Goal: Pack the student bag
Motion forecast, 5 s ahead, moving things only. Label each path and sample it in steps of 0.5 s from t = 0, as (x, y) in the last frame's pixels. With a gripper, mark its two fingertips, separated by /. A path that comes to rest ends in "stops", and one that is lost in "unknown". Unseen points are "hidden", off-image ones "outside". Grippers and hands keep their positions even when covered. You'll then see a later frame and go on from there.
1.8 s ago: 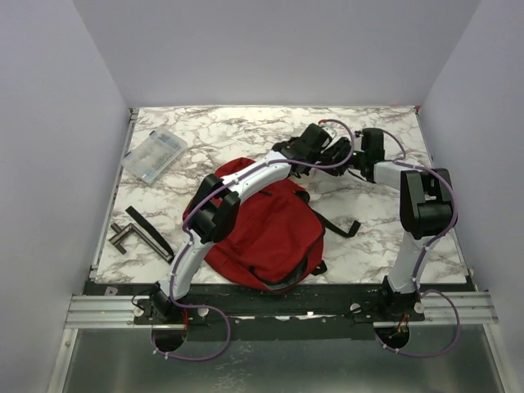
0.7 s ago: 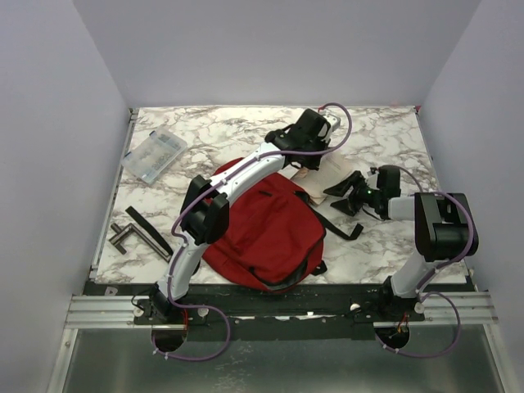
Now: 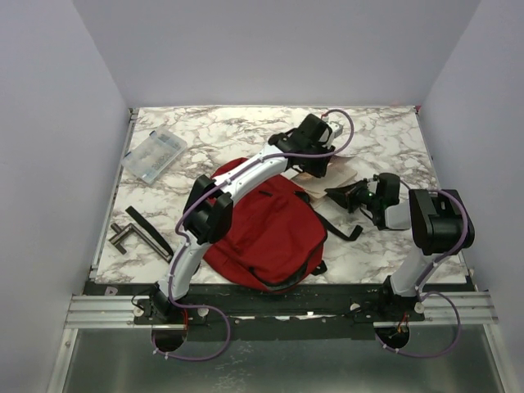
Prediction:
paperback book with brown-orange cover: (325, 176) hidden (332, 184) (311, 129) (290, 141) (277, 155) (273, 160) (309, 160) (353, 165) (373, 178) (341, 193)
robot's left gripper: (318, 171)/(324, 175) (319, 180)/(331, 196) (321, 176)/(321, 176) (299, 140)/(299, 140) (273, 145)/(274, 145) (272, 167)/(272, 167) (271, 170)/(271, 170) (253, 173)/(272, 158) (300, 221)/(325, 237) (298, 227)/(312, 241) (274, 198)/(274, 198)
robot's right gripper: (327, 192)/(327, 192) (328, 186)/(328, 186) (335, 170)/(338, 179) (347, 155)/(363, 163) (296, 186)/(317, 184) (269, 195)/(292, 180) (277, 179)/(280, 178) (319, 164)/(321, 164) (362, 181)/(363, 182) (374, 185)/(376, 186) (355, 199)/(356, 200)

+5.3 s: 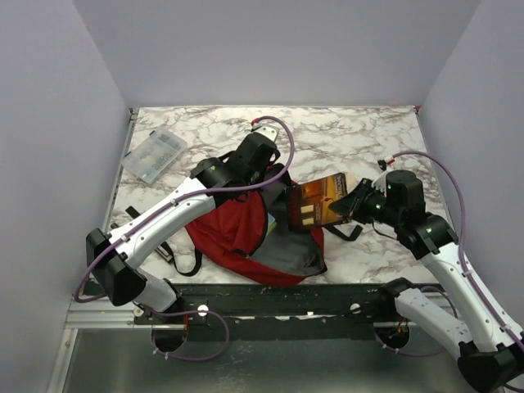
red backpack: (255, 224) (256, 223) (256, 223) (257, 223) (257, 223) (255, 223) (249, 223) (246, 221) (240, 214) (245, 213) (254, 216)
paperback book with brown-orange cover: (320, 201) (293, 218) (277, 218) (266, 230) (271, 221) (275, 213) (262, 215) (257, 218) (257, 209) (265, 205) (270, 210)
robot's left gripper: (255, 176)/(255, 176) (257, 167)/(257, 167) (272, 172)/(272, 172) (269, 176)/(269, 176) (267, 180)/(267, 180) (269, 181)/(269, 181) (268, 185)/(268, 185) (264, 185)/(264, 185) (268, 190)/(268, 190) (280, 186)/(280, 186) (274, 171)/(274, 171)
robot's right gripper: (332, 206)/(333, 206) (313, 221)/(313, 222) (263, 229)/(264, 230) (259, 233)/(273, 235) (266, 235)/(266, 235) (276, 220)/(277, 221) (251, 229)/(266, 231) (250, 246)/(251, 246) (253, 225)/(253, 225) (256, 219)/(257, 219) (267, 233)/(267, 233)

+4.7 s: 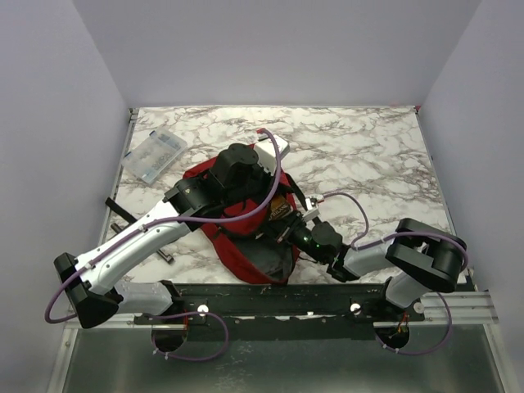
red backpack: (246, 213) (260, 219) (275, 221) (277, 221) (278, 223) (271, 209) (272, 208) (273, 205) stops
robot's left gripper: (280, 186)/(280, 186) (285, 168)/(285, 168) (295, 170)/(295, 170) (299, 178)/(299, 178) (296, 184)/(296, 184) (285, 176)/(285, 176) (296, 184)/(296, 184) (264, 182)/(288, 193) (232, 228)/(245, 224) (246, 245)/(257, 236) (246, 248)/(257, 239)
robot's right gripper: (258, 224)/(258, 224) (265, 231)/(266, 231) (273, 232)/(273, 233) (265, 225)/(281, 232) (281, 241)/(294, 242) (271, 206)/(283, 210) (295, 226)/(311, 225) (283, 240)/(294, 235) (263, 265)/(267, 264) (266, 273)/(266, 273) (264, 273)/(264, 273)

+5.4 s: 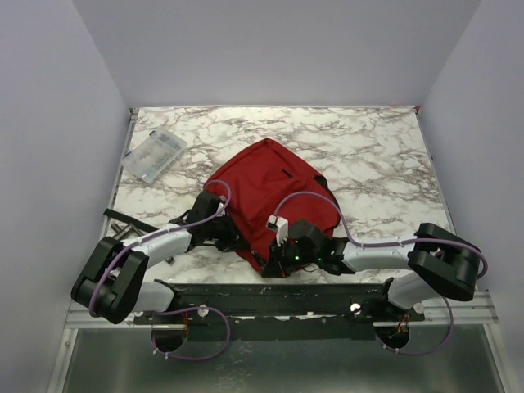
red backpack: (273, 204) (274, 201) (276, 198) (277, 195) (277, 194) (276, 195) (276, 195) (276, 195) (276, 195) (268, 193) (260, 192)
robot's left gripper: (249, 246)/(250, 245) (253, 232)/(253, 232) (255, 225)/(255, 225) (259, 222)/(259, 222) (263, 214)/(263, 214) (261, 213)/(261, 213) (262, 214)/(262, 214) (263, 215)/(263, 215) (263, 215)/(263, 215) (248, 208)/(248, 208) (223, 206)/(225, 205)
robot's right gripper: (262, 274)/(262, 274) (259, 252)/(268, 249) (267, 244)/(270, 244) (264, 255)/(266, 253) (260, 252)/(275, 241) (273, 226)/(280, 226) (279, 229)/(285, 231) (272, 233)/(272, 233) (272, 235)/(272, 235) (283, 242)/(283, 242) (299, 235)/(299, 235)

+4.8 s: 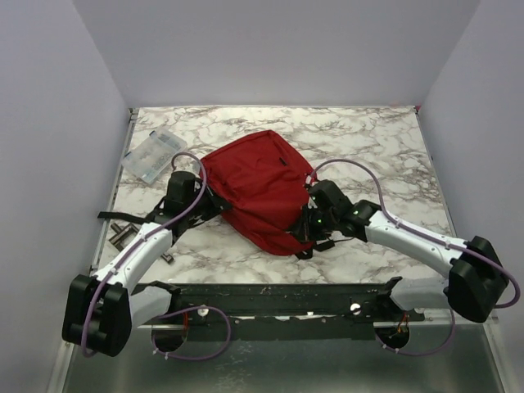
red backpack: (262, 191) (259, 194) (258, 194) (256, 195) (253, 196) stops
robot's left gripper: (230, 204)/(230, 204) (227, 230)/(240, 217) (253, 246)/(260, 233) (230, 232)/(230, 232) (216, 228)/(234, 223) (277, 220)/(297, 231) (286, 230)/(296, 236) (289, 240)/(289, 240) (283, 244)/(283, 244) (279, 241)/(288, 248) (247, 182)/(270, 193)
robot's right gripper: (299, 238)/(299, 238) (291, 236)/(291, 236) (281, 245)/(281, 245) (311, 230)/(311, 230) (304, 221)/(304, 221) (305, 221)/(305, 221) (307, 220)/(307, 220) (318, 213)/(318, 213) (312, 188)/(312, 188) (309, 181)/(322, 180) (325, 167)/(352, 166)

